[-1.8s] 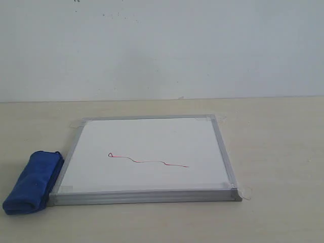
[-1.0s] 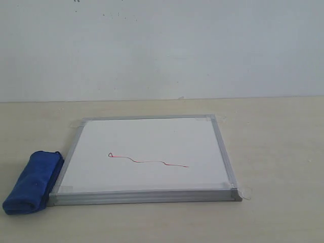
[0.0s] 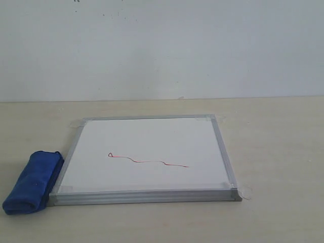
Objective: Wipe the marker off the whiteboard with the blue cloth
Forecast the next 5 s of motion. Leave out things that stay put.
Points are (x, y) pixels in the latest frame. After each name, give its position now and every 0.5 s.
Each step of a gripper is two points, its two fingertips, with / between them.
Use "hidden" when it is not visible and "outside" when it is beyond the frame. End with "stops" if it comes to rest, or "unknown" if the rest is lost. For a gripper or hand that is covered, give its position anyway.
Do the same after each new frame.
rolled blue cloth: (34, 182) (34, 182) (34, 182) (34, 182) (34, 181) (35, 180) (52, 152) (85, 142) (108, 150) (95, 146) (106, 149)
robot's left gripper: outside outside/(23, 170) (18, 164)/(50, 172) (19, 174)/(51, 181) (23, 179)/(55, 186) (32, 179)/(50, 183) (30, 152)/(41, 154) (86, 138)/(95, 143) (98, 147)/(105, 152) (126, 156)/(132, 163) (91, 145)/(97, 151)

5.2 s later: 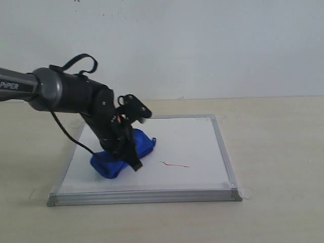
rolled blue cloth: (123, 153) (133, 157) (143, 161) (151, 164) (94, 149) (126, 155) (121, 138) (141, 153) (140, 151) (132, 143) (124, 135)
robot's left gripper: (125, 155)/(131, 163) (146, 159)/(152, 166) (114, 151)/(122, 156) (152, 161)/(160, 168) (85, 146)/(94, 149) (141, 160)/(148, 167) (105, 135)/(113, 138) (133, 162)/(141, 167) (98, 142)/(106, 146) (132, 164)/(140, 169) (126, 128)/(134, 131)

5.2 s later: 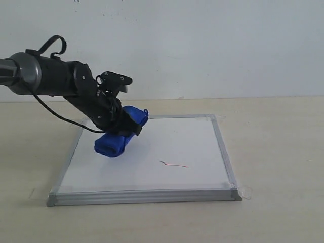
rolled blue cloth: (121, 132) (114, 140) (107, 149) (139, 159) (130, 156) (153, 160) (160, 161) (154, 160) (159, 162) (165, 165) (161, 162)
robot's left gripper: (123, 130)/(131, 133) (143, 156)/(149, 162) (139, 158)/(146, 164) (131, 155)/(139, 160) (133, 156)/(141, 161) (155, 161)/(163, 165) (133, 152)/(142, 156) (179, 170)/(188, 177) (146, 157)/(154, 161) (177, 171)/(185, 179) (144, 159)/(152, 164)

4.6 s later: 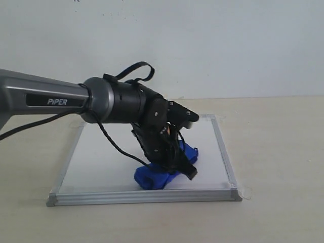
rolled blue cloth: (166, 165) (159, 161) (153, 157) (149, 155) (155, 159) (162, 163) (163, 164) (144, 156) (143, 153) (155, 154) (168, 166)
robot's left gripper: (168, 165)/(176, 172) (151, 163)/(159, 169) (183, 169)/(192, 177) (152, 153)/(160, 158) (188, 170)/(196, 178) (118, 146)/(126, 152) (185, 172)/(192, 181) (161, 157)/(168, 163) (182, 179)/(186, 190) (160, 152)/(167, 159) (161, 163)/(167, 170)

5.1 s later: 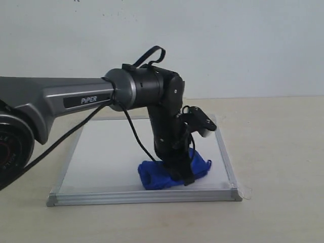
rolled blue cloth: (174, 170) (192, 165) (167, 151) (190, 168) (143, 145) (179, 150) (221, 143) (248, 131) (242, 144) (242, 151) (244, 153)
robot's left gripper: (174, 171)/(179, 180) (193, 165)/(198, 174) (159, 146)/(165, 153) (204, 174)/(209, 183) (129, 139)/(137, 144) (175, 143)/(183, 145) (232, 154)/(243, 155) (248, 124)/(259, 119) (242, 133)/(252, 128) (242, 150)/(252, 145) (243, 149)/(253, 145)

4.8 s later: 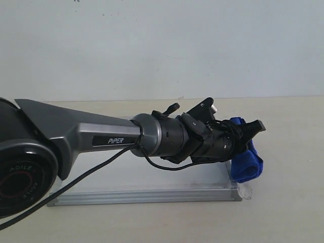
rolled blue cloth: (244, 150) (243, 156) (243, 159) (244, 159) (246, 160) (248, 161) stops
robot's left gripper: (243, 149)/(252, 144) (244, 151)/(253, 146) (241, 159)/(251, 154) (236, 162)/(257, 150) (240, 152)/(267, 139) (229, 151)/(253, 145) (211, 148)/(214, 148) (151, 152)/(153, 153) (83, 197)/(85, 198) (74, 212)/(76, 213) (33, 189)/(35, 190)

